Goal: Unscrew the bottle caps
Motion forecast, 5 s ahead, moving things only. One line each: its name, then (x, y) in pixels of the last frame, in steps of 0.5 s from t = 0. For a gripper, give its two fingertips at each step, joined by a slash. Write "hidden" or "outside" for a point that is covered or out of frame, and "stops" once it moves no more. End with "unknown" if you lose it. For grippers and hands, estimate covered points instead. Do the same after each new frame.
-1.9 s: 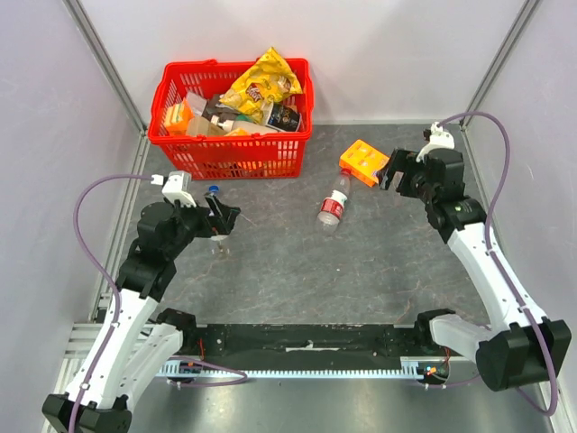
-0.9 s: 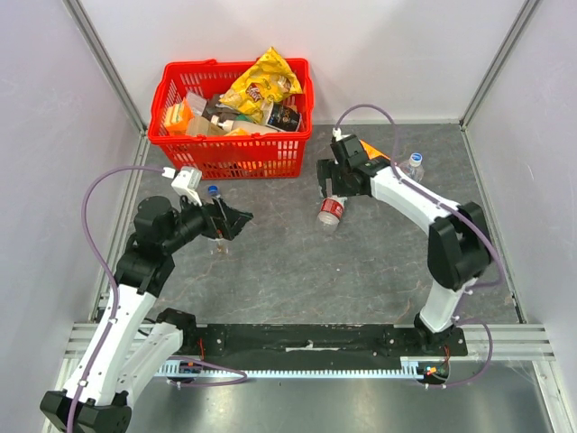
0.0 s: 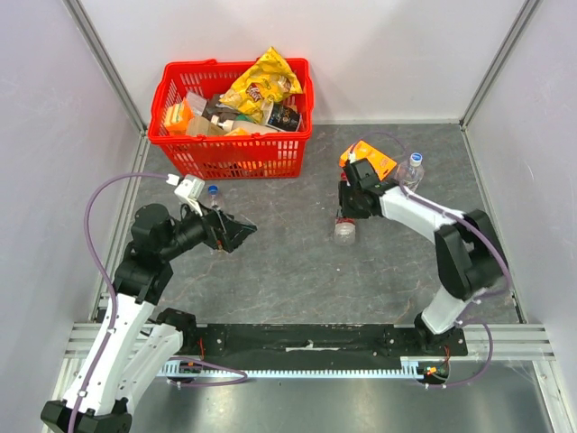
clear bottle with red label: (345, 210) (346, 191) (322, 174) (318, 164) (299, 167) (289, 163) (288, 163) (288, 166) (281, 178) (275, 192) (273, 206)
red bottle cap: (344, 176) (350, 143) (329, 126) (327, 114) (304, 115) (294, 112) (294, 114) (296, 118) (290, 133) (286, 149) (286, 165)
robot's left gripper: (234, 217)/(255, 226) (261, 217)/(272, 227) (291, 184)/(297, 196) (284, 191)/(295, 201) (286, 191)/(296, 203) (294, 197)/(297, 210) (296, 202)/(296, 210) (295, 205)/(296, 211) (293, 207)/(299, 215) (263, 229)/(273, 238) (261, 236)/(272, 246)
robot's right gripper: (341, 215)/(351, 215) (339, 198)/(348, 197) (316, 180)/(322, 181) (311, 171)/(317, 171) (292, 175)/(297, 174) (282, 175)/(286, 173) (280, 179)/(285, 176) (280, 181)/(294, 175) (301, 156)/(324, 150) (301, 167)/(319, 162) (288, 176)/(301, 175)

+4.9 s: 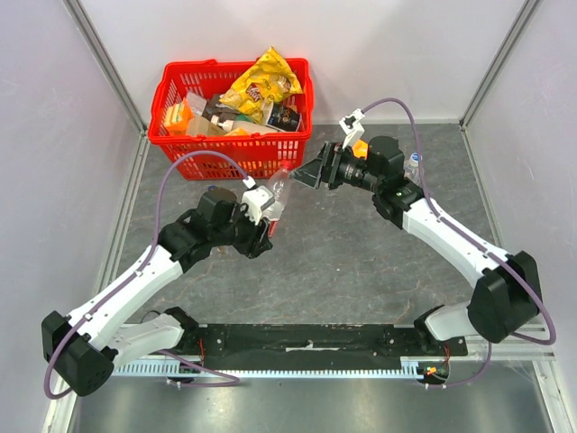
clear bottle with red label: (273, 205) (274, 210) (274, 215) (276, 222) (279, 227) (280, 228) (270, 232) (259, 240) stops
red bottle cap: (286, 164) (288, 171) (291, 177) (300, 182) (307, 185) (309, 186) (301, 192) (289, 205) (288, 209) stops
robot's left gripper: (261, 235)/(272, 245) (262, 237)/(273, 248) (259, 236)/(272, 250) (268, 225)/(286, 249) (286, 223)/(299, 243) (292, 228)/(299, 239) (278, 230)/(286, 241) (263, 242)/(272, 253) stops
robot's right gripper: (290, 174)/(304, 172) (282, 172)/(293, 172) (284, 174)/(288, 174) (296, 186)/(300, 185) (301, 186)/(304, 185) (302, 189)/(306, 187) (297, 188)/(312, 181) (297, 191)/(313, 186) (289, 203)/(299, 201) (285, 209)/(290, 208) (281, 211)/(286, 211)

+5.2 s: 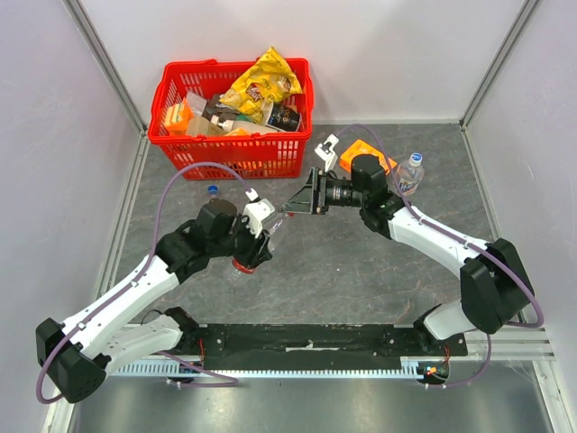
clear bottle with red label: (259, 244) (260, 244) (264, 245) (272, 250) (277, 262) (279, 266) (278, 265) (269, 251) (258, 241) (252, 241) (252, 242)
red bottle cap: (288, 211) (291, 212) (297, 211) (305, 213) (313, 225) (317, 231) (317, 231) (304, 217) (290, 206) (284, 207) (284, 207)
robot's left gripper: (263, 245)/(271, 256) (264, 245)/(273, 255) (271, 245)/(278, 256) (284, 251)/(288, 264) (294, 268)/(290, 281) (295, 273)/(290, 286) (293, 272)/(290, 284) (280, 253)/(285, 265) (260, 241)/(270, 251) (253, 241)/(264, 251) (255, 242)/(265, 252)
robot's right gripper: (280, 209)/(286, 209) (284, 209)/(288, 209) (290, 208)/(293, 207) (299, 213)/(300, 208) (309, 229)/(307, 219) (314, 238)/(310, 225) (322, 238)/(315, 200) (305, 205)/(316, 184) (287, 203)/(303, 195) (280, 199)/(295, 199) (278, 200)/(288, 202)

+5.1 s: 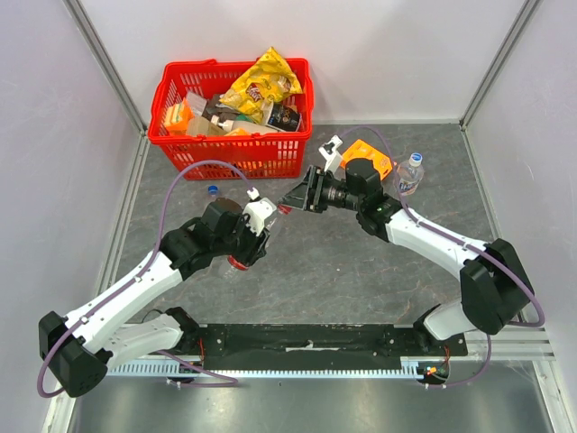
clear bottle with red label: (252, 242) (253, 242) (253, 241) (254, 242) (262, 242) (270, 251) (276, 265) (276, 268) (272, 266) (266, 260) (263, 256)
red bottle cap: (284, 207) (284, 208) (284, 207) (285, 208) (291, 205) (302, 209) (312, 223) (316, 223) (317, 207) (318, 199) (316, 206)
robot's left gripper: (255, 242)/(265, 252) (255, 242)/(265, 252) (255, 241)/(265, 251) (256, 241)/(266, 251) (267, 243)/(275, 253) (285, 254)/(288, 266) (293, 273)/(289, 285) (294, 275)/(289, 287) (287, 280)/(284, 291) (274, 258)/(279, 269) (272, 255)/(279, 265)
robot's right gripper: (279, 201)/(287, 202) (279, 205)/(284, 206) (279, 204)/(282, 205) (279, 204)/(283, 206) (286, 204)/(289, 203) (299, 209)/(299, 203) (311, 228)/(307, 217) (312, 231)/(308, 219) (316, 209)/(316, 198) (312, 197)/(317, 192) (310, 212)/(318, 208)

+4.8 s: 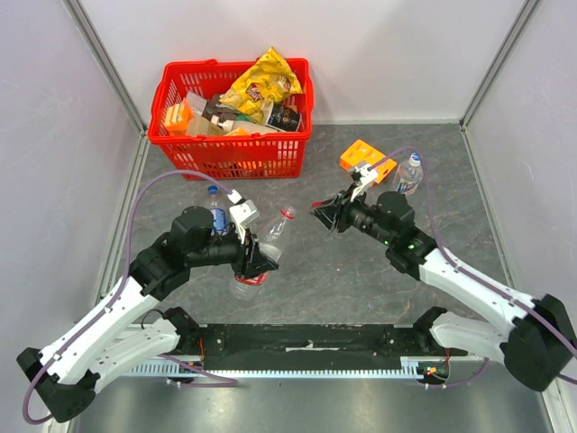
clear bottle with red label: (262, 255) (264, 256) (263, 257) (264, 258) (264, 258) (263, 258) (266, 256) (278, 254) stops
red bottle cap: (316, 206) hidden hidden hidden (327, 230) (327, 230) hidden hidden hidden hidden hidden
robot's left gripper: (272, 254)/(278, 264) (272, 255)/(279, 265) (272, 257)/(279, 267) (273, 258)/(279, 268) (273, 258)/(279, 268) (271, 258)/(277, 268) (276, 257)/(280, 269) (288, 258)/(289, 271) (288, 258)/(289, 271) (287, 252)/(290, 277) (284, 241)/(291, 270)
robot's right gripper: (311, 209)/(318, 204) (315, 216)/(323, 214) (322, 224)/(331, 222) (319, 227)/(337, 223) (307, 223)/(332, 216) (306, 220)/(324, 205) (304, 234)/(303, 209) (301, 232)/(293, 212) (293, 225)/(290, 219) stops

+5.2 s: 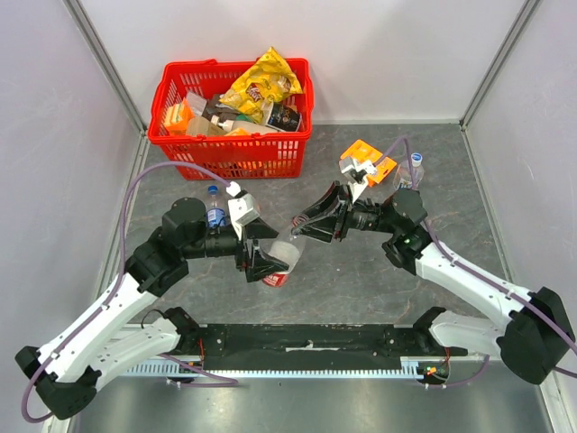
clear bottle with red label: (283, 255) (301, 236) (317, 214) (318, 200) (317, 193) stops
robot's left gripper: (280, 235)/(288, 265) (269, 231)/(283, 258) (258, 238)/(278, 257) (249, 240)/(271, 257) (247, 242)/(269, 259) (248, 242)/(270, 260) (249, 242)/(270, 261) (249, 242)/(270, 261) (249, 243)/(271, 262) stops
robot's right gripper: (293, 227)/(292, 219) (301, 207)/(306, 201) (317, 188)/(325, 183) (318, 174)/(327, 168) (311, 168)/(320, 164) (311, 169)/(320, 166) (314, 173)/(326, 169) (305, 181)/(332, 170) (308, 174)/(336, 162) (339, 151)/(371, 147) (378, 148)/(411, 151)

